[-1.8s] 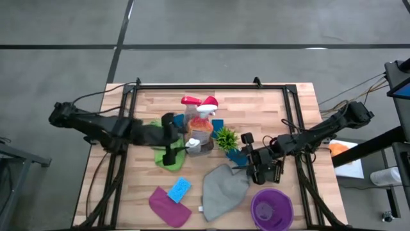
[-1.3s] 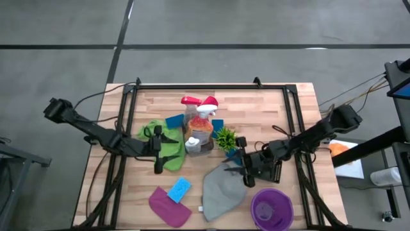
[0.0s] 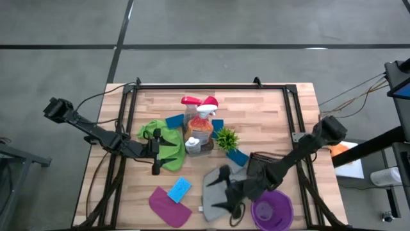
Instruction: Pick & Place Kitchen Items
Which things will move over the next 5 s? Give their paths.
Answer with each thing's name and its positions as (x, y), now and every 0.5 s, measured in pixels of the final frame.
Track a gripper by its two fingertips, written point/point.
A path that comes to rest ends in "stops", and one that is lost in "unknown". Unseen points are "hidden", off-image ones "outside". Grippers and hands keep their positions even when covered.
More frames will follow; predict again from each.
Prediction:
robot's left gripper: (177, 146)/(177, 159) (175, 145)/(175, 158) (169, 143)/(170, 155) stops
robot's right gripper: (211, 205)/(206, 187) (209, 211)/(204, 193) (210, 210)/(205, 192) (209, 207)/(205, 190) (205, 172)/(204, 153) (227, 106)/(231, 91) (222, 90)/(227, 80) (211, 90)/(217, 83) (212, 96)/(218, 89) (212, 102)/(217, 94) (208, 105)/(213, 97)

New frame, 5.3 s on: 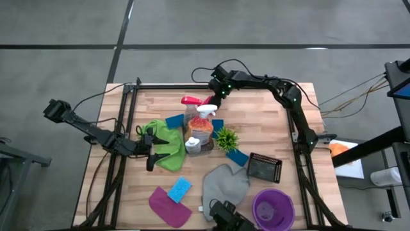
red cloth: (209, 105) (208, 105) (209, 98) (218, 77) (224, 74) (244, 106) (263, 153) (274, 189) (270, 214) (265, 212) (265, 209)
robot's right gripper: (210, 103)/(212, 99) (212, 101)/(212, 101) (214, 89)/(214, 89) (223, 69)/(223, 69) (230, 62)/(230, 62) (250, 95)/(250, 95) (270, 149)/(270, 149) (274, 185)/(274, 185) (274, 208)/(273, 208) (267, 208)/(266, 208) (267, 206)/(267, 205)

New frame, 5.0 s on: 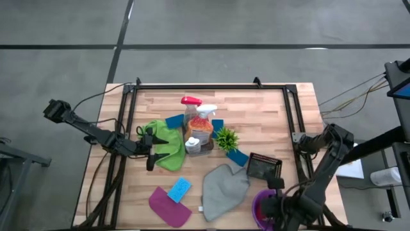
green cloth: (164, 144) (164, 144) (164, 144) (164, 144) (164, 144) (164, 144) (164, 144) (164, 145) (165, 148) (168, 155) (168, 155)
robot's left gripper: (169, 143)/(169, 154) (169, 143)/(169, 154) (169, 142)/(169, 154) (169, 142)/(170, 154) (169, 142)/(170, 154) (163, 138)/(167, 148) (156, 129)/(164, 136) (156, 131)/(163, 138) (160, 139)/(160, 139) (163, 145)/(164, 146) (157, 139)/(163, 147)
robot's right gripper: (267, 206)/(267, 205) (264, 212)/(263, 197) (253, 212)/(253, 194) (241, 221)/(236, 203) (249, 209)/(243, 190) (262, 189)/(256, 171) stops

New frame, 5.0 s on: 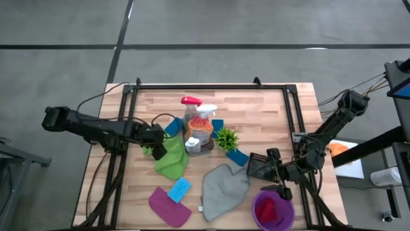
green cloth: (168, 155) (168, 155) (166, 157) (161, 155) (155, 146) (158, 135) (165, 126) (197, 134) (216, 143) (226, 153) (235, 162)
dark blue sponge: (174, 127) (174, 127) (172, 129) (171, 133) (173, 138) (175, 142) stops
robot's left gripper: (157, 139)/(163, 147) (154, 134)/(162, 144) (153, 143)/(158, 148) (153, 149)/(154, 150) (153, 139)/(154, 140) (149, 126)/(149, 126) (155, 122)/(155, 122) (184, 128)/(184, 128) (219, 141)/(219, 141) (236, 160)/(236, 160) (238, 167)/(238, 168)
robot's right gripper: (260, 189)/(255, 172) (260, 189)/(255, 172) (259, 188)/(254, 170) (258, 187)/(254, 170) (258, 188)/(253, 170) (256, 186)/(252, 169) (251, 176)/(248, 159) (246, 164)/(245, 147) (242, 165)/(240, 147) (230, 167)/(229, 149) (223, 168)/(223, 153)

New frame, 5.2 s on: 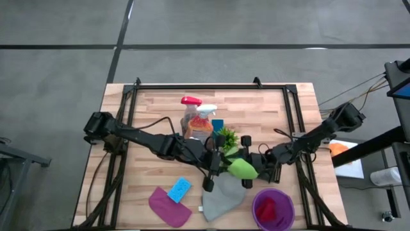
green cloth: (239, 166) (247, 174) (257, 184) (264, 196) (268, 207) (270, 205) stops
robot's left gripper: (238, 167)/(237, 169) (221, 158)/(219, 167) (199, 155)/(197, 164) (186, 151)/(185, 159) stops
robot's right gripper: (223, 164)/(223, 158) (229, 171)/(229, 171) (243, 183)/(243, 183) (255, 197)/(255, 197) (269, 206)/(269, 206) (275, 205)/(275, 205) (278, 213)/(277, 200) (281, 217)/(280, 200) (278, 206)/(278, 205) (279, 210)/(279, 210) (281, 209)/(281, 209)

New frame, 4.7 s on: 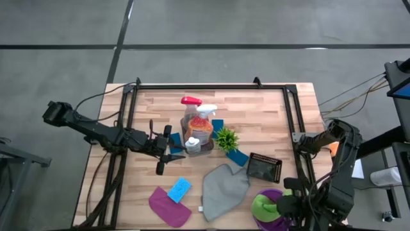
robot's right gripper: (279, 211)/(279, 210) (284, 210)/(284, 210) (283, 208)/(283, 207) (278, 211)/(278, 198) (287, 215)/(287, 213) (287, 215)/(287, 215) (276, 213)/(276, 213) (264, 205)/(264, 205) (264, 205)/(264, 205) (265, 201)/(265, 201) (265, 196)/(264, 188)

